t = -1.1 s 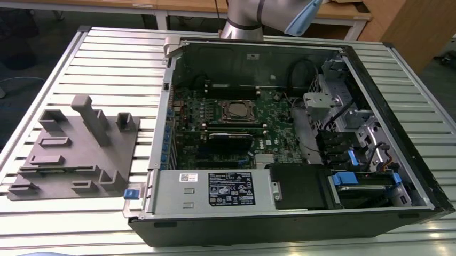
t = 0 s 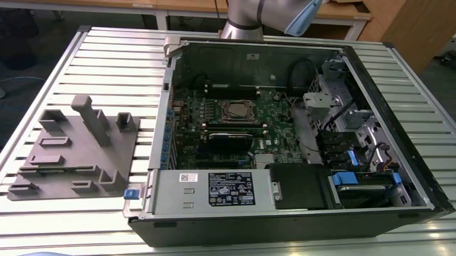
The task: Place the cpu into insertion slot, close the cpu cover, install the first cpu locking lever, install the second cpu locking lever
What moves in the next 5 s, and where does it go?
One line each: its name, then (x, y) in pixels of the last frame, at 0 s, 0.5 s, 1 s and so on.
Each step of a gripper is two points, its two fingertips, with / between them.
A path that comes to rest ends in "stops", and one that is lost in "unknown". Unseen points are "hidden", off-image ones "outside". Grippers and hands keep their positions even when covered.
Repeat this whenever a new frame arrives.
gripper: outside outside (236, 2)/(236, 2) (236, 3)/(236, 3) (236, 5)/(235, 5) (236, 6)/(235, 6) (236, 7)/(235, 7) stops

